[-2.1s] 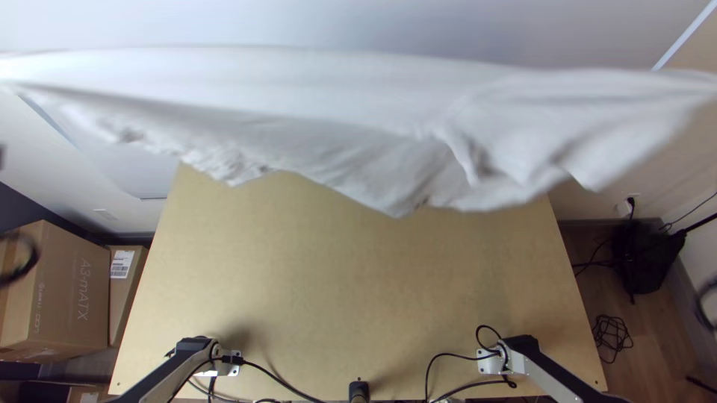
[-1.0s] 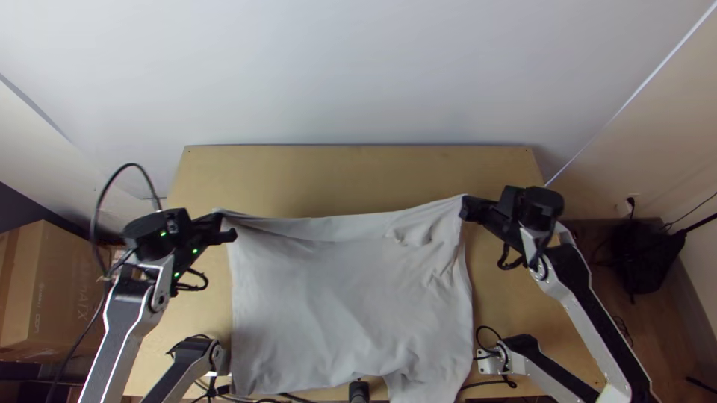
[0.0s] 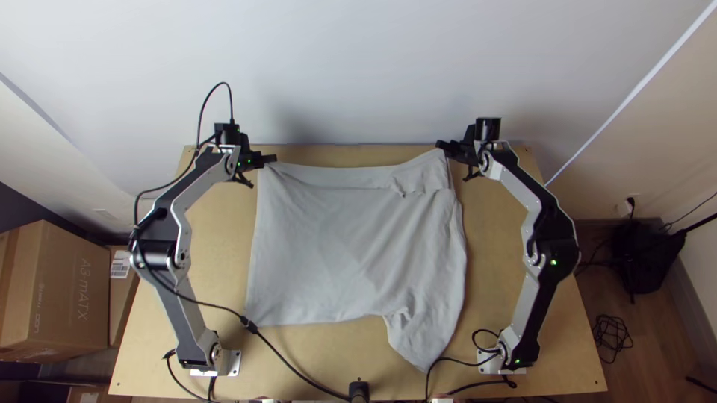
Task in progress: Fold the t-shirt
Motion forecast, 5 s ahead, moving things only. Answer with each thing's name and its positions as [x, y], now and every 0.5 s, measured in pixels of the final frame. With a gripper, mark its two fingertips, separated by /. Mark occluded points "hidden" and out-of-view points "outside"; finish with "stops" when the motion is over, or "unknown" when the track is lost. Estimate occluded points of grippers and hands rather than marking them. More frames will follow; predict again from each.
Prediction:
light grey t-shirt: [361, 246] [361, 228] [361, 229] [361, 236] [361, 241] stops
robot's left gripper: [262, 161]/[262, 161] [264, 145]/[264, 145] [262, 151]/[262, 151] [260, 169]/[260, 169] [257, 190]/[261, 189] [263, 207]/[263, 207] [248, 211]/[274, 205] [226, 206]/[255, 200] [214, 207]/[245, 202] [212, 209]/[243, 203] [219, 230]/[250, 230]
robot's right gripper: [433, 142]/[456, 151] [436, 131]/[457, 141] [439, 137]/[462, 149] [442, 155]/[466, 167] [445, 173]/[469, 184] [441, 196]/[465, 207] [451, 194]/[475, 206] [480, 207]/[507, 222] [453, 280]/[480, 292] [441, 293]/[469, 303] [433, 294]/[462, 302]

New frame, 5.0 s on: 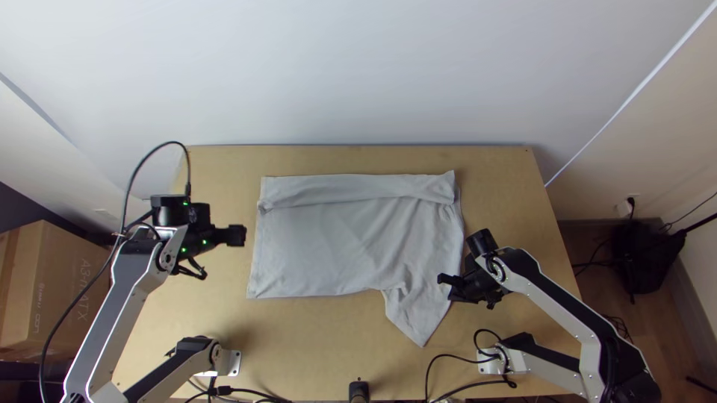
light grey t-shirt: [361, 243] [361, 243] [361, 243] [361, 243] [362, 236] [364, 222] [361, 212] [358, 203] [358, 201] [370, 200] [373, 199]
robot's left gripper: [219, 230]/[250, 230] [224, 284]/[250, 299] [237, 291]/[259, 309] [246, 286]/[267, 303] [234, 274]/[258, 287] [233, 234]/[260, 242] [235, 205]/[262, 210] [240, 177]/[266, 180] [256, 186]/[260, 187] [245, 193]/[271, 193] [252, 191]/[273, 184]
robot's right gripper: [433, 294]/[462, 302] [432, 288]/[460, 297] [432, 286]/[460, 295] [434, 286]/[461, 295] [453, 271]/[479, 283] [451, 238]/[478, 247] [440, 198]/[466, 206] [428, 173]/[452, 181] [426, 179]/[449, 188] [434, 171]/[457, 180] [457, 160]/[482, 173]

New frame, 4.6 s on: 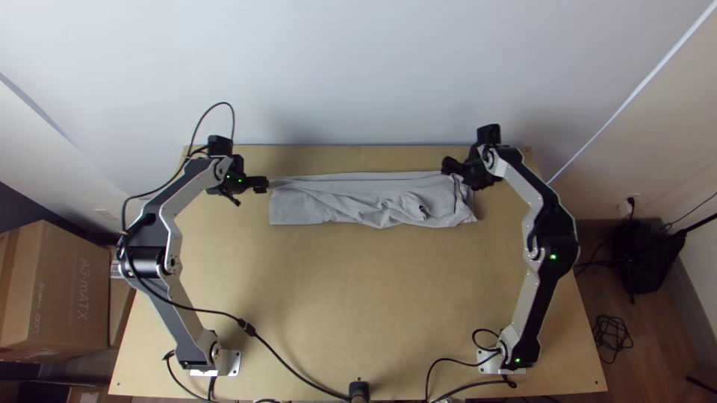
light grey t-shirt: [373, 199] [373, 199] [373, 199] [375, 199] [368, 200] [306, 201] [304, 197] [331, 196] [342, 199] stops
robot's left gripper: [241, 191]/[266, 189] [257, 196]/[276, 188] [268, 210]/[282, 198] [283, 199]/[298, 189] [305, 202]/[324, 197] [230, 208]/[248, 196] [236, 173]/[257, 167] [301, 173]/[325, 172] [329, 187]/[356, 188] [364, 189]/[391, 196] [314, 150]/[345, 153]
robot's right gripper: [441, 170]/[464, 180] [456, 155]/[479, 171] [471, 139]/[488, 160] [476, 138]/[492, 160] [477, 137]/[493, 159] [473, 141]/[489, 164] [473, 141]/[489, 163] [492, 142]/[508, 165] [497, 160]/[513, 183] [471, 182]/[489, 200] [419, 193]/[439, 207]

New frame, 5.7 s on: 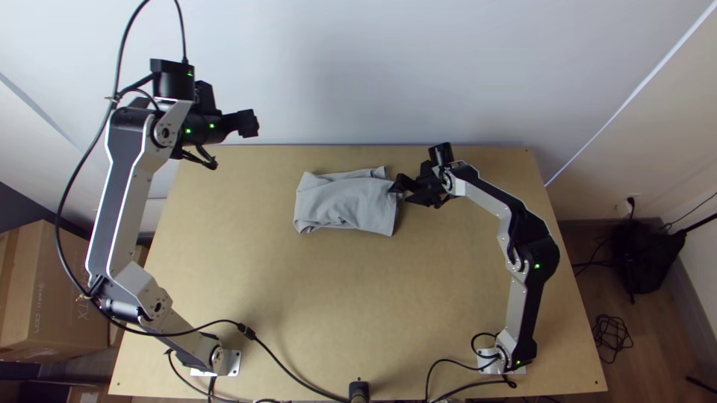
light grey t-shirt: [346, 201] [346, 200] [347, 198] [347, 199] [347, 199] [363, 191] [410, 175] [474, 166] [497, 172] stops
robot's left gripper: [228, 132]/[262, 126] [197, 134]/[233, 125] [190, 140]/[225, 130] [184, 145]/[220, 134] [181, 145]/[217, 134] [168, 147]/[204, 134] [168, 146]/[204, 133] [170, 146]/[206, 133] [169, 145]/[205, 132] [139, 138]/[179, 125] [103, 167]/[145, 152]
robot's right gripper: [386, 189]/[406, 200] [381, 165]/[401, 175] [379, 159]/[398, 170] [388, 168]/[407, 178] [371, 197]/[391, 202] [367, 193]/[386, 200] [436, 167]/[450, 181] [510, 174]/[520, 195] [567, 162]/[582, 185] [648, 76]/[683, 97] [682, 95]/outside

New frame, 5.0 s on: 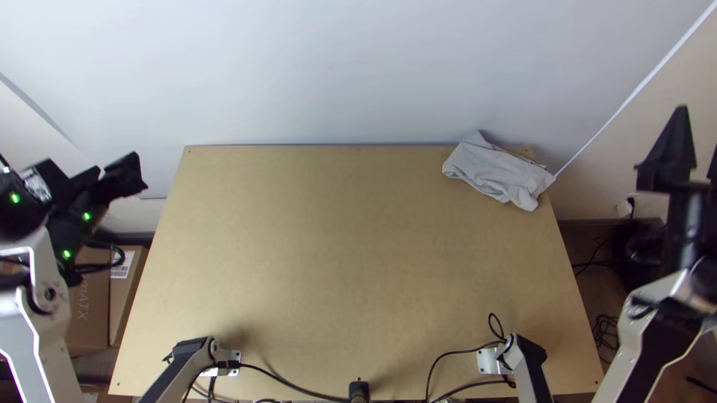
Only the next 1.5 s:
robot's left gripper: [103, 167]/[145, 152] [129, 225]/[169, 214] [155, 247]/[192, 239] [178, 253]/[211, 246]
robot's right gripper: [682, 95]/outside [597, 195]/[647, 200] [566, 228]/[606, 235] [510, 232]/[541, 234]

